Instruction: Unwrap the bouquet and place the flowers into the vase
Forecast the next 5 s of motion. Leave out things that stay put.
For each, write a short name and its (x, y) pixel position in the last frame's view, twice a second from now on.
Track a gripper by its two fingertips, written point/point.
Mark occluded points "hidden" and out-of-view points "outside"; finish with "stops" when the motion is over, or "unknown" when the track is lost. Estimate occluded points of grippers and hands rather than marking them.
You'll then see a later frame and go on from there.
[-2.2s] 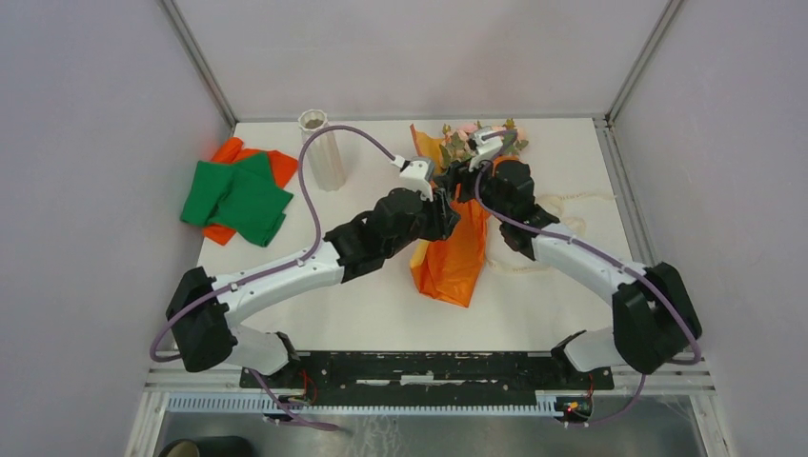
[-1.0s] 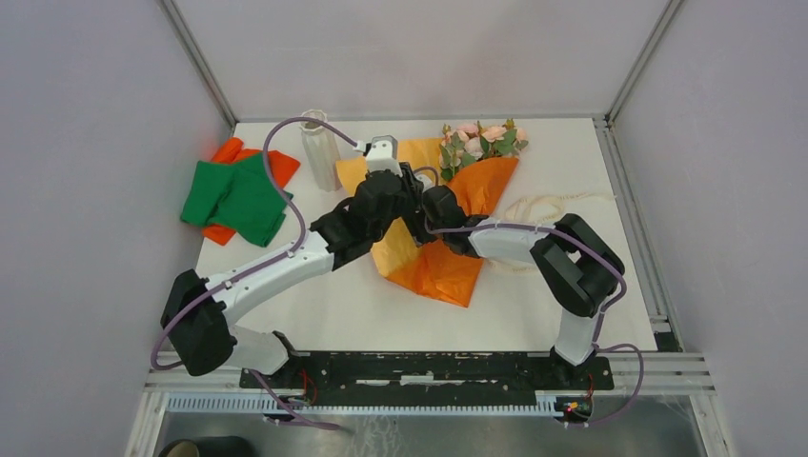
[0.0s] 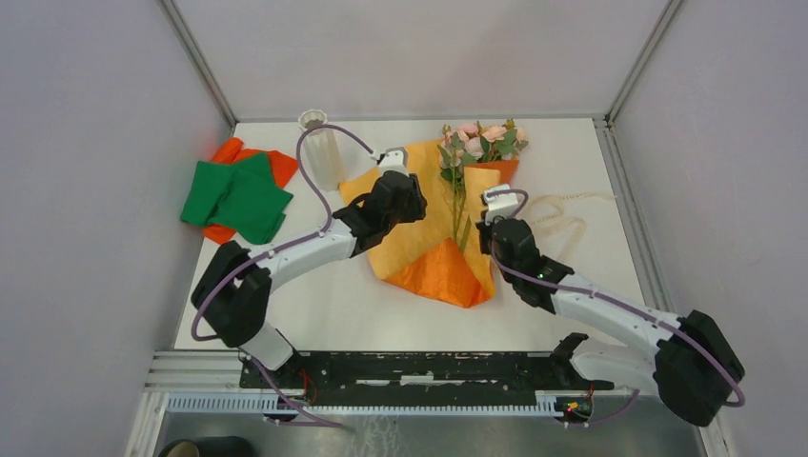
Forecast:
orange wrapping paper: (434, 222) (453, 226) (459, 227) (457, 227) (455, 226) (451, 226) (447, 226) (446, 226) (446, 226) (457, 227) (457, 226)
robot's left gripper: (413, 203)/(425, 202) (448, 215)/(458, 215) (443, 223)/(453, 223) (436, 229)/(446, 229) (431, 228)/(441, 227) (430, 225)/(440, 225) (427, 224)/(439, 224) stops
robot's right gripper: (483, 221)/(483, 221) (528, 250)/(530, 251) (530, 255)/(540, 256) (536, 256)/(536, 256) (544, 246)/(544, 246) (538, 241)/(538, 241) (525, 226)/(549, 229) (526, 228)/(551, 231) (523, 227)/(554, 228) (522, 227)/(559, 229) (536, 248)/(536, 248)

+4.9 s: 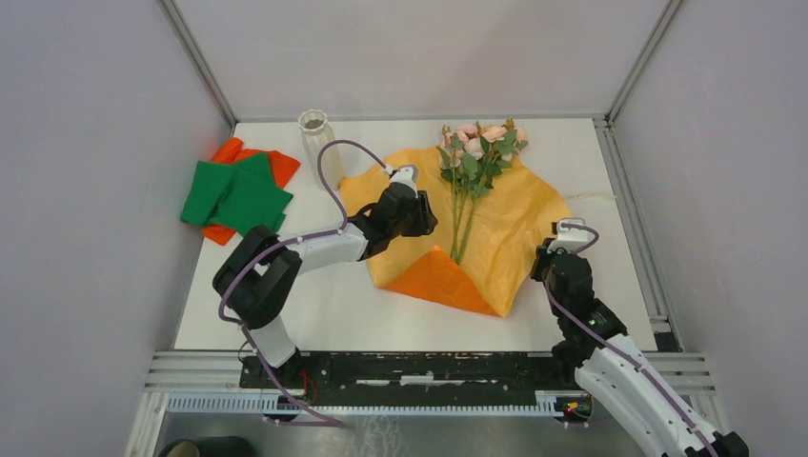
orange wrapping paper: (457, 227) (458, 223) (459, 220) (465, 220) (471, 222) (481, 232) (482, 238) stops
robot's left gripper: (423, 221)/(435, 221) (417, 223)/(429, 222) (414, 222)/(427, 222) (413, 224)/(425, 224) (447, 237)/(458, 237) (477, 302)/(488, 306) (479, 337)/(489, 341) (430, 242)/(441, 241) (424, 240)/(434, 238) stops
robot's right gripper: (537, 248)/(537, 248) (539, 229)/(539, 229) (548, 213)/(548, 213) (541, 199)/(565, 203) (535, 190)/(561, 191) (523, 198)/(548, 198) (518, 202)/(542, 202) (493, 197)/(514, 195) (482, 208)/(491, 207) (469, 210)/(477, 208) (470, 214)/(470, 214)

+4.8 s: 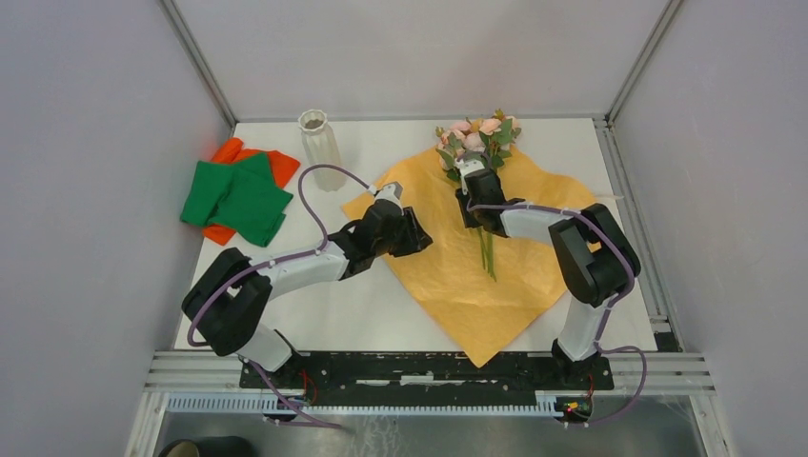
peach flower spray with green bud: (465, 187) (457, 189) (452, 152) (436, 169) (438, 173) (445, 164) (412, 114) (330, 45) (289, 6) hidden (281, 9)
robot's left gripper: (419, 242)/(430, 240) (418, 243)/(429, 240) (419, 215)/(428, 213) (447, 188)/(454, 185) (460, 181)/(465, 179) (465, 182)/(466, 182) (432, 138)/(432, 138) (329, 52)/(329, 52) (290, 5)/(290, 5) (281, 15)/(282, 15) (293, 36)/(293, 36)
robot's right gripper: (467, 216)/(475, 213) (469, 213)/(469, 213) (464, 184)/(464, 184) (454, 201)/(454, 201) (454, 210)/(454, 210) (453, 213)/(460, 210) (470, 189)/(489, 181) (479, 200)/(498, 193) (474, 209)/(492, 201) stops

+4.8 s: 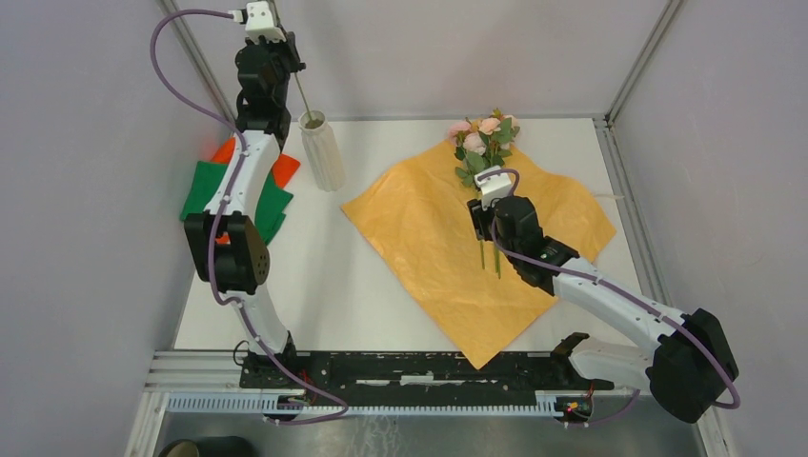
peach flower spray with green bud: (278, 3) (287, 23) (296, 65) (297, 83) stops
pink two-bloom flower stem: (472, 178) (472, 178) (472, 178) (472, 178) (472, 178) (472, 178) (471, 178) (465, 181) (458, 169) (454, 142) (444, 156)
robot's left gripper: (291, 34)/(292, 33) (299, 47)/(299, 47) (304, 84)/(312, 82) (300, 107)/(310, 104) (288, 89)/(300, 86) (284, 131)/(296, 127) (318, 166)/(330, 162) (334, 173)/(347, 170) (366, 185)/(378, 184) (421, 183)/(428, 183) (448, 167)/(450, 168)
robot's right gripper: (476, 213)/(493, 206) (477, 213)/(494, 205) (478, 212)/(495, 205) (478, 213)/(496, 206) (475, 221)/(491, 215) (464, 204)/(479, 199) (469, 213)/(482, 209) (473, 212)/(473, 212) (474, 191)/(474, 191) (472, 180)/(472, 180) (464, 195)/(464, 195)

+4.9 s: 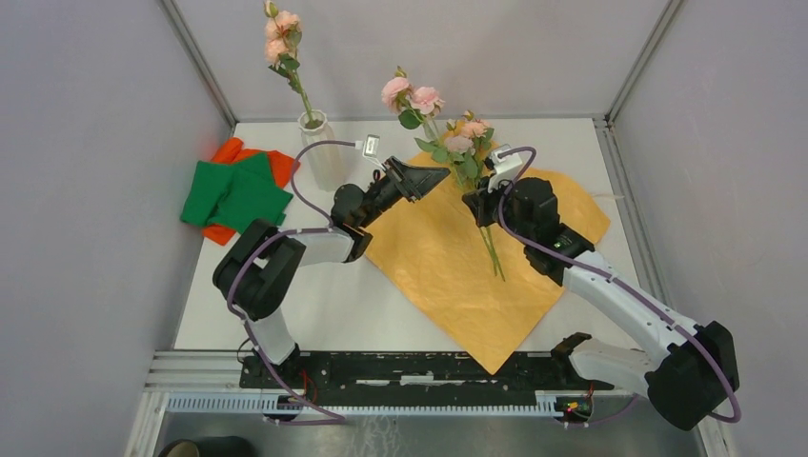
pink two-bloom flower stem: (444, 155) (439, 164) (446, 157) (450, 153) (449, 150) (447, 148) (358, 77) (297, 28) (287, 14) (290, 27) (295, 49)
robot's left gripper: (447, 169)/(449, 170) (456, 171)/(458, 171) (458, 174)/(460, 175) (458, 179)/(459, 179) (463, 173)/(465, 172) (468, 173)/(468, 173) (409, 105)/(409, 105) (316, 67)/(316, 67) (300, 51)/(300, 51) (286, 43)/(286, 43) (300, 69)/(300, 69)
robot's right gripper: (465, 195)/(465, 195) (459, 203)/(459, 203) (466, 198)/(466, 198) (471, 195)/(471, 195) (468, 195)/(468, 195) (464, 200)/(473, 196) (476, 192)/(506, 181) (470, 207)/(499, 195) (470, 210)/(499, 198) stops

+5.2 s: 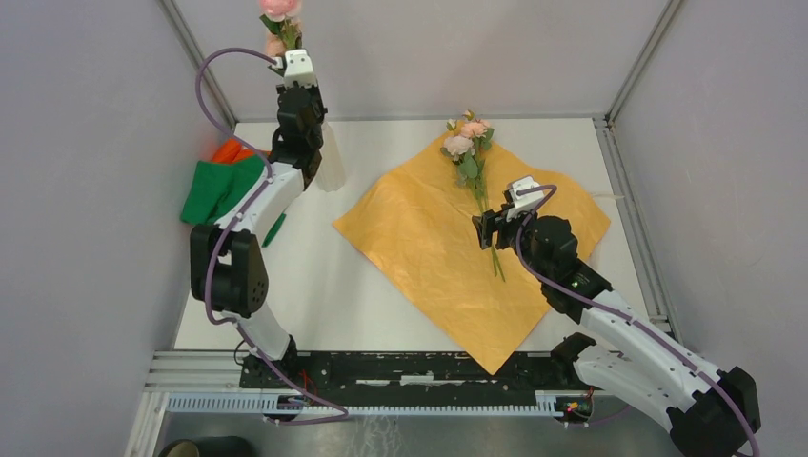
pink two-bloom flower stem: (298, 59) (309, 71) (321, 82) stops
peach rose stem with bud: (480, 178) (480, 178) (480, 178) (480, 178) (480, 178) (479, 178) (477, 179) (459, 170) (443, 162) stops
pale pink rose stem: (475, 191) (475, 191) (475, 191) (475, 191) (475, 191) (474, 191) (473, 193) (466, 197) (460, 201) stops
robot's left gripper: (304, 84)/(304, 84) (299, 112)/(323, 107) (294, 100)/(320, 93) (351, 111)/(378, 110) (391, 190)/(413, 190) (397, 221)/(416, 221) (398, 219)/(416, 219) (410, 217)/(428, 217) (431, 194)/(446, 197) (447, 197)/(457, 199) (445, 194)/(456, 197)
robot's right gripper: (473, 217)/(500, 205) (473, 219)/(499, 207) (471, 222)/(496, 210) (467, 211)/(492, 202) (480, 194)/(504, 189) (479, 202)/(497, 199) (483, 205)/(483, 205) (467, 176)/(467, 176) (454, 203)/(454, 203) (447, 214)/(447, 214) (465, 202)/(465, 202)

